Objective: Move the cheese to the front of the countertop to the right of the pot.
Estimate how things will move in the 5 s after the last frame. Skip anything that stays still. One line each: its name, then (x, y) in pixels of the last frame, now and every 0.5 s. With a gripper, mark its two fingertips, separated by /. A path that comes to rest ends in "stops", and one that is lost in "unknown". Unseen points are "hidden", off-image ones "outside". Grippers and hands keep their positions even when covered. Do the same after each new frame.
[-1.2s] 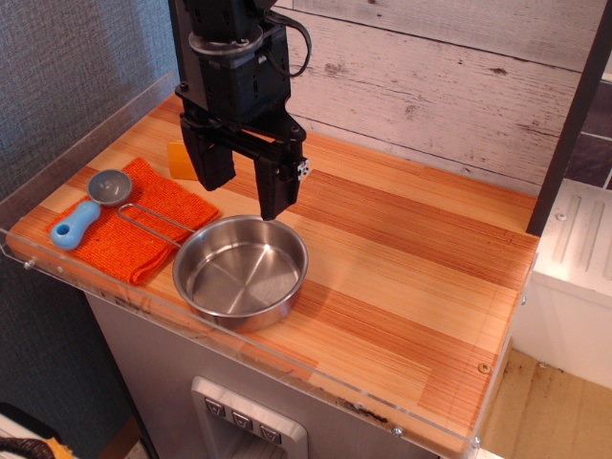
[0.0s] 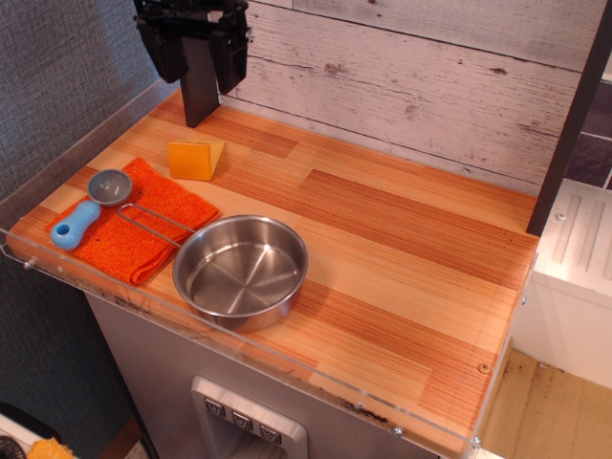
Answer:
yellow cheese wedge: (194, 159) (194, 159) (194, 159) (196, 156) (193, 156) (196, 157) (193, 157) (209, 137) (253, 134) (309, 185) (343, 252)
black robot gripper: (173, 79)/(228, 91) (152, 121)/(209, 132) (137, 138)/(197, 145) (150, 141)/(210, 147) (157, 147)/(215, 152) (156, 150)/(215, 154) (158, 165)/(208, 170) (173, 146)/(225, 150) (212, 145)/(269, 150) (263, 195)/(325, 206) (296, 260)/(360, 279)

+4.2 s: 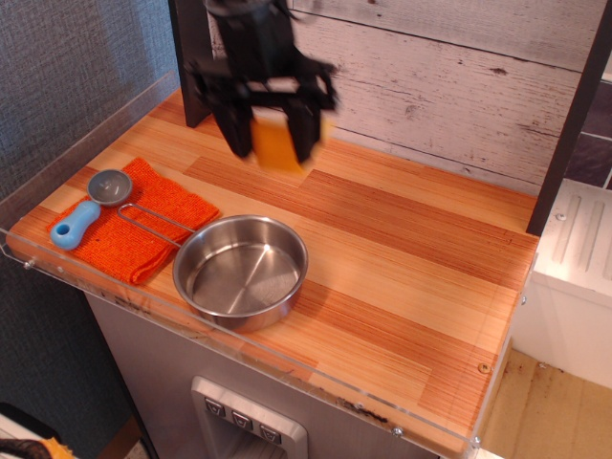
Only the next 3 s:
yellow cheese wedge: (288, 144) (322, 212) (357, 279) (392, 346) (397, 363) stops
black robot gripper: (243, 156)/(303, 162) (276, 221)/(339, 235) (310, 286)/(375, 309) (343, 351)/(411, 382) (330, 313)/(409, 346) (261, 191)/(335, 215) (207, 96)/(266, 112)

